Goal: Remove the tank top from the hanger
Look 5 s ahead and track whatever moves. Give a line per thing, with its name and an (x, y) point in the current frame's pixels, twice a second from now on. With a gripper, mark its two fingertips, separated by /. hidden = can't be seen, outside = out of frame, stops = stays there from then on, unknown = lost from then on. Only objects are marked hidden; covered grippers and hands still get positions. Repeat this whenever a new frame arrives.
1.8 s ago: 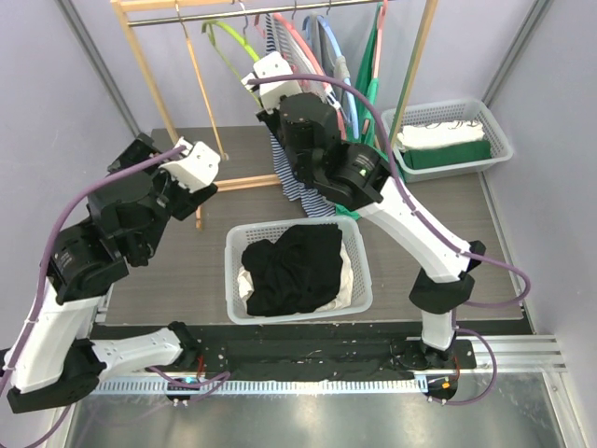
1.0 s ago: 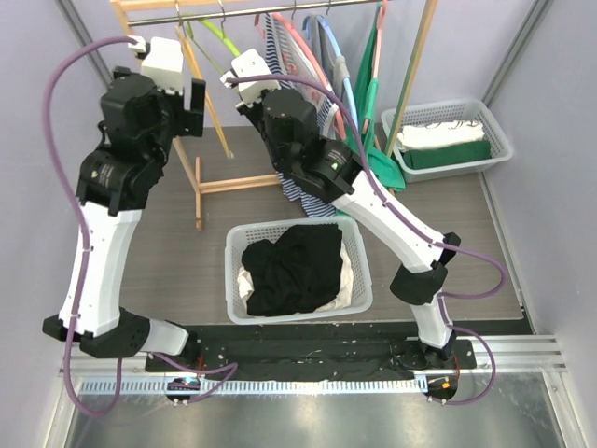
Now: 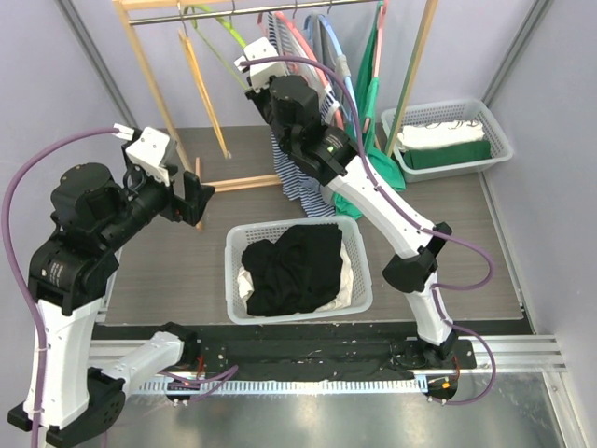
lime green hanger: (232, 56) (229, 56) (218, 61) (219, 65) (227, 73) (227, 77) (236, 82) (235, 84) (233, 86) (233, 86) (227, 84)
robot's left gripper: (180, 168)/(215, 186) (183, 171)/(217, 190) (185, 171)/(217, 190) (185, 171)/(217, 190) (185, 173)/(218, 191) (188, 174)/(220, 193) (189, 174)/(220, 193) stops
robot's right gripper: (267, 86)/(271, 83) (263, 88)/(267, 86) (245, 99)/(249, 96) (235, 105)/(250, 96) (240, 119)/(274, 97) (316, 72)/(352, 63) (303, 91)/(335, 81) (318, 100)/(349, 92) (321, 108)/(333, 104) (319, 111)/(323, 109) (319, 106)/(324, 105)

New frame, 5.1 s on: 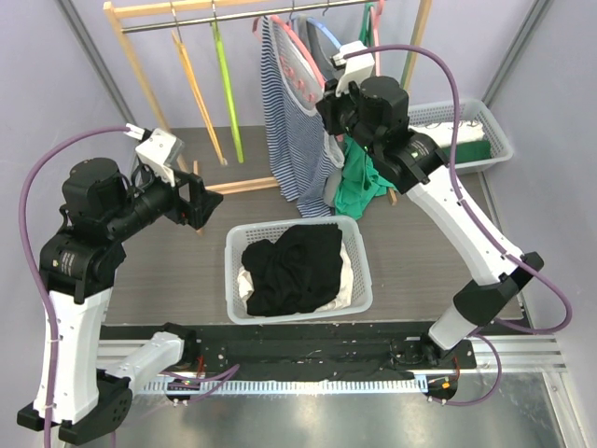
blue and white striped tank top: (299, 128) (313, 129) (319, 142) (309, 140) (295, 130) (299, 125) (299, 125) (294, 124) (289, 124) (300, 126) (308, 130)
pink hanger with wavy bar: (300, 70) (323, 71) (331, 91) (315, 90) (298, 74) (304, 65) (308, 62) (297, 62) (290, 65) (305, 67) (317, 62)
lime green hanger: (227, 84) (243, 89) (245, 111) (242, 112) (222, 93) (241, 76) (219, 76) stops
robot's right gripper: (321, 104)/(325, 102) (339, 106)/(344, 104) (354, 129)/(358, 127) (331, 130)/(336, 128) (315, 109)/(320, 107) (323, 98)/(328, 96) (322, 89)/(326, 88) (309, 92)/(314, 91) (300, 95)/(305, 93) (328, 119)/(332, 117) (372, 109)/(376, 105)

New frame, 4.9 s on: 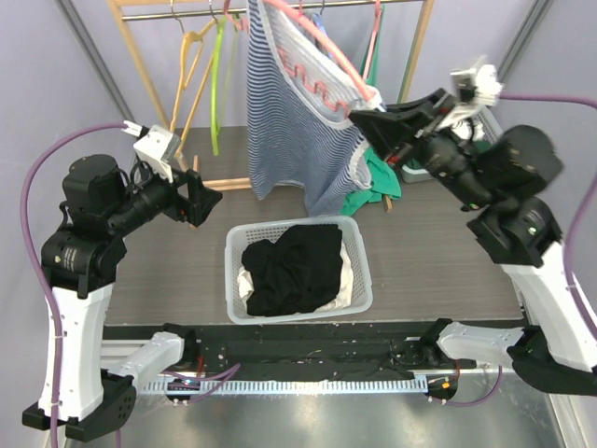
blue and white striped tank top: (306, 126) (320, 150) (318, 209) (309, 245) (301, 257) (299, 258) (298, 254) (298, 236) (296, 235) stops
pink hanger with wavy bar: (312, 61) (343, 71) (316, 159) (300, 224) (296, 245) (292, 247) (277, 239) (276, 206) (274, 204) (271, 209) (271, 210)
robot's left gripper: (191, 177)/(221, 193) (191, 177)/(220, 194) (189, 187)/(222, 213) (200, 205)/(226, 250) (225, 212)/(236, 258) (232, 233)/(235, 257) (231, 232)/(232, 235) (224, 198)/(226, 202) (222, 193)/(224, 197) (219, 204)/(222, 208) (220, 205)/(222, 209)
robot's right gripper: (353, 111)/(357, 108) (411, 127)/(415, 122) (358, 187)/(361, 184) (356, 240)/(357, 235) (355, 257)/(355, 252) (352, 257)/(352, 251) (343, 234)/(344, 228) (351, 187)/(375, 168) (374, 201)/(397, 185) (343, 197)/(359, 187) (340, 193)/(350, 187)

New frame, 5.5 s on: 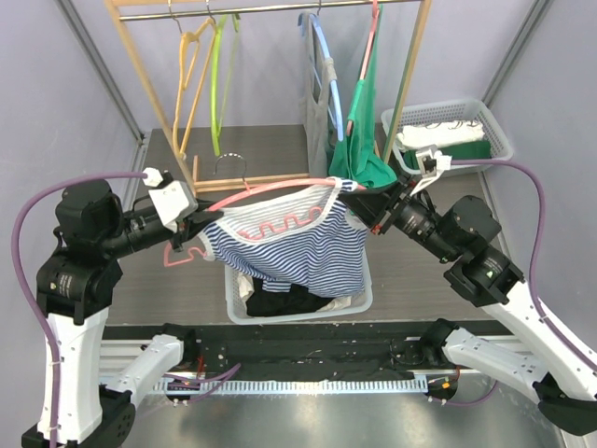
blue and white striped tank top: (293, 241) (297, 234) (300, 236) (296, 240) (291, 243) (286, 245) (285, 251) (285, 266) (283, 269) (284, 266) (286, 260)
pink hanger with wavy bar: (271, 214) (271, 217) (271, 217) (272, 215) (274, 210) (277, 205) (283, 217) (288, 250) (285, 258) (286, 246) (296, 236)
robot's left gripper: (222, 206)/(223, 210) (222, 209)/(224, 213) (222, 210)/(224, 214) (223, 208)/(225, 212) (225, 208)/(227, 212) (227, 203)/(229, 207) (236, 209)/(237, 213) (238, 228)/(239, 233) (239, 232)/(239, 237) (239, 223)/(239, 227) (239, 202)/(242, 228)
robot's right gripper: (343, 194)/(343, 193) (373, 179)/(373, 179) (389, 178)/(390, 178) (396, 197)/(397, 197) (382, 215)/(383, 215) (374, 223)/(397, 211) (383, 215)/(405, 187) (346, 243)/(353, 213) (346, 236)/(354, 206) (331, 255)/(334, 230) (335, 248)/(336, 244)

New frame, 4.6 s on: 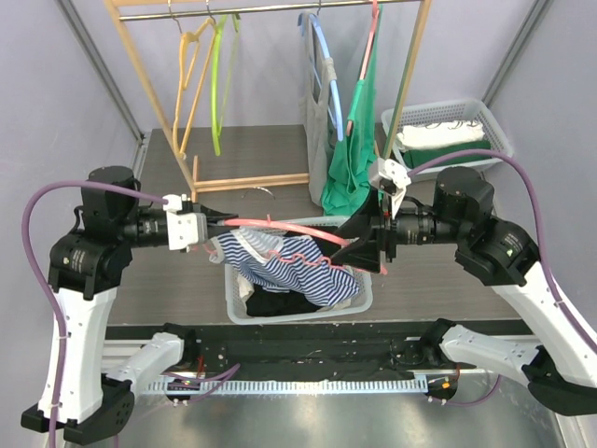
blue and white striped tank top: (285, 265) (287, 259) (289, 253) (291, 247) (289, 244) (289, 244) (290, 244) (292, 246) (297, 253) (302, 261) (302, 265)
pink hanger with wavy bar: (286, 245) (297, 234) (309, 223) (320, 212) (310, 206) (305, 204) (313, 208) (344, 215) (368, 204) (356, 160) (324, 124)
robot's left gripper: (239, 220)/(239, 224) (236, 189)/(244, 237) (213, 184)/(240, 221) (224, 178)/(249, 187) (231, 179)/(252, 187) (240, 178)/(255, 185) (247, 179)/(247, 179) (233, 170)/(233, 170) (248, 196)/(248, 196) (259, 235)/(264, 243) (243, 276)/(244, 281)
robot's right gripper: (332, 257)/(334, 234) (339, 244)/(340, 240) (358, 229)/(361, 225) (356, 227)/(358, 223) (340, 217)/(342, 213) (336, 217)/(338, 213) (346, 219)/(348, 216) (386, 235)/(388, 230) (411, 242)/(414, 238) (387, 177)/(391, 174) (348, 140)/(352, 138)

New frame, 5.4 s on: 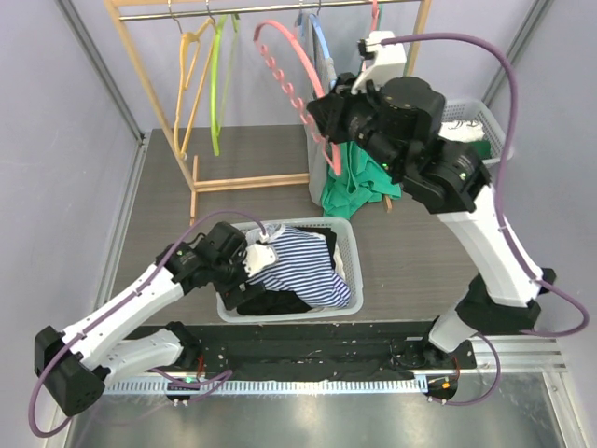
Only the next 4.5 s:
pink hanger with wavy bar: (298, 87) (286, 85) (274, 78) (266, 73) (259, 75) (252, 77) (247, 74) (244, 76) (237, 79) (235, 79)
robot's left gripper: (230, 268)/(243, 299) (223, 221)/(242, 259) (191, 196)/(218, 237) (182, 194)/(211, 234) (181, 195)/(210, 235) (183, 193)/(212, 232) (186, 192)/(215, 230) stops
robot's right gripper: (314, 104)/(319, 103) (290, 103)/(295, 102) (275, 89)/(281, 87) (271, 82)/(277, 81) (266, 83)/(271, 81) (252, 92)/(257, 90) (248, 92)/(253, 90) (253, 107)/(277, 98) (330, 60)/(359, 59) (309, 86)/(338, 88)

